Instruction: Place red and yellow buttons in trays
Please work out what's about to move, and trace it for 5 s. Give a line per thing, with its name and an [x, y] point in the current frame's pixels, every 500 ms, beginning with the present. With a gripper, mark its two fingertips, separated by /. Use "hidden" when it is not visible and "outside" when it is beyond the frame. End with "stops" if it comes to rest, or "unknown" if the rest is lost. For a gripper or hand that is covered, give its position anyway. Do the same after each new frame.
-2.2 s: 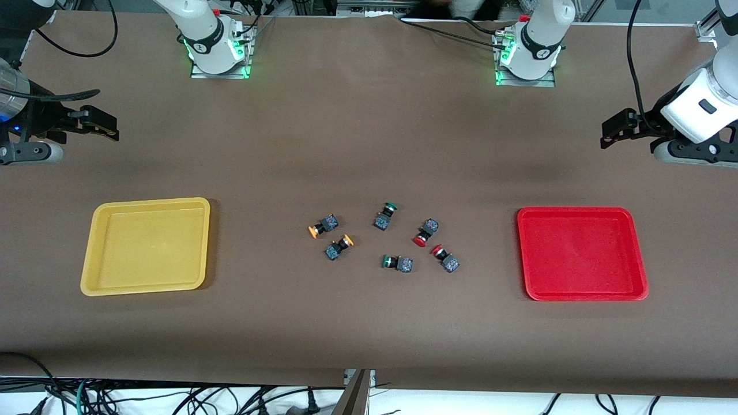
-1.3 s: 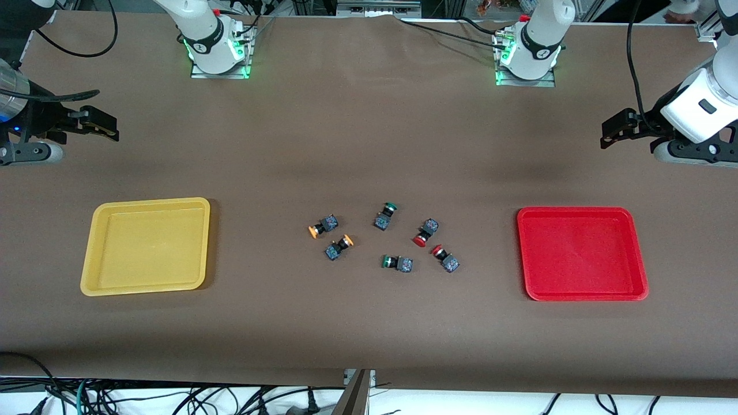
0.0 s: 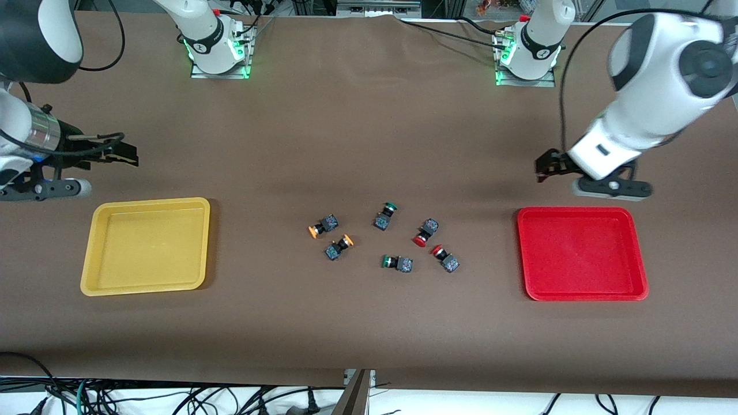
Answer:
yellow-capped button: [324, 226] [324, 226] [324, 226] [324, 226] [324, 226] [324, 226] [324, 227] [323, 228] [286, 231] [223, 237] [159, 242]
red-capped button: [426, 233] [426, 233] [426, 233] [426, 233] hidden hidden hidden [556, 254] stops
red-capped button: [445, 258] [445, 258] [445, 258] [445, 258] [451, 262] [457, 267] stops
robot's left gripper: [539, 179]/[579, 182] [457, 193]/[493, 196] [425, 205]/[457, 213] [417, 222]/[446, 231] [420, 225]/[440, 232] [434, 234]/[448, 237] [511, 238]/[526, 236] [555, 244]/[569, 241] [543, 250]/[555, 248] [541, 251]/[562, 248] [548, 253]/[580, 251]
robot's right gripper: [91, 166]/[135, 163] [140, 197]/[179, 201] [202, 218]/[234, 230] [262, 222]/[289, 240] [301, 218]/[326, 236] [306, 215]/[331, 232] [310, 215]/[334, 231] [318, 220]/[330, 228] [305, 230]/[318, 238] [232, 241]/[248, 246] [154, 242]/[171, 244]

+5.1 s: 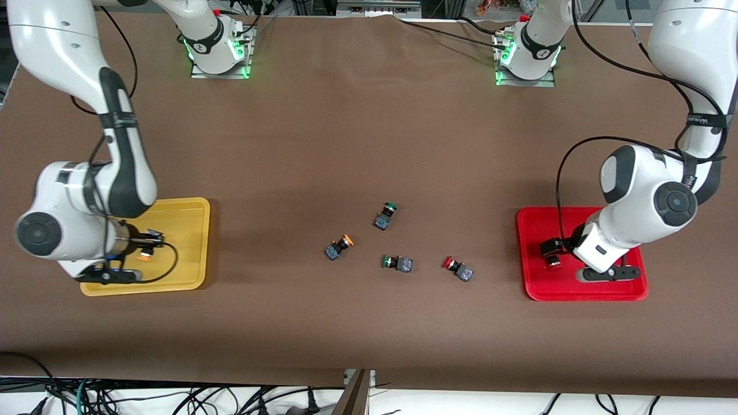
yellow-capped button: [148, 243] [126, 245] [125, 250] stops
yellow-capped button: [339, 247] [339, 247] [339, 247] [339, 247] [339, 247] [339, 247] [339, 247] [339, 247] [339, 247] [337, 248] [316, 250]
red-capped button: [459, 269] [459, 269] [459, 269] [459, 269] [459, 270] [465, 271] [498, 274] [530, 276] [573, 272] [599, 260] [601, 255]
robot's left gripper: [544, 253]/[577, 252] [490, 251]/[523, 252] [463, 259]/[494, 254] [461, 276]/[480, 253] [461, 286]/[471, 259] [461, 283]/[468, 266] [466, 281]/[472, 270] [521, 284]/[530, 273] [574, 286]/[583, 275] [595, 265]/[608, 263] [590, 263]/[603, 263]
robot's right gripper: [142, 242]/[159, 243] [115, 243]/[131, 243] [117, 250]/[132, 248] [116, 250]/[136, 248] [141, 261]/[173, 258] [208, 256]/[239, 263] [273, 253]/[299, 269] [310, 245]/[332, 262] [320, 240]/[342, 257] [329, 244]/[344, 257] [316, 254]/[327, 261]

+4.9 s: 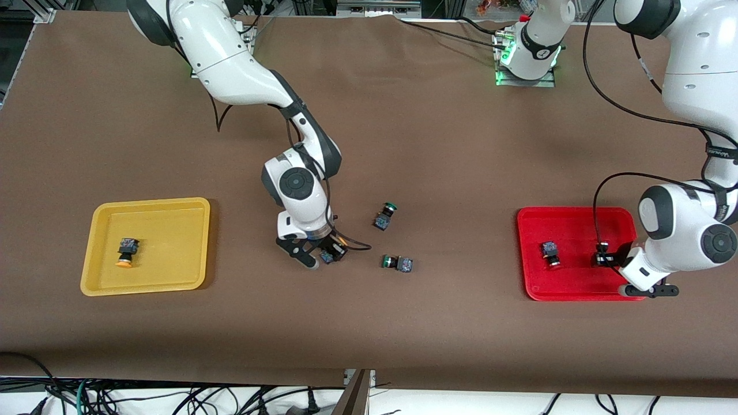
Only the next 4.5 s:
yellow-capped button: [333, 250] [268, 249] [202, 248] [164, 247] [170, 246] stops
robot's left gripper: [593, 263]/[606, 263] [588, 265]/[607, 264] [611, 267]/[645, 265] [622, 224]/[662, 224] [612, 175]/[657, 178] [599, 158]/[645, 163] [606, 150]/[652, 154] [606, 147]/[653, 151] stops
robot's right gripper: [325, 251]/[336, 259] [259, 256]/[272, 261] [175, 257]/[190, 257] [160, 251]/[175, 250] [153, 254]/[176, 252] [110, 249]/[147, 244] [71, 216]/[115, 209] [63, 165]/[110, 157] [50, 144]/[100, 137] [53, 141]/[102, 136]

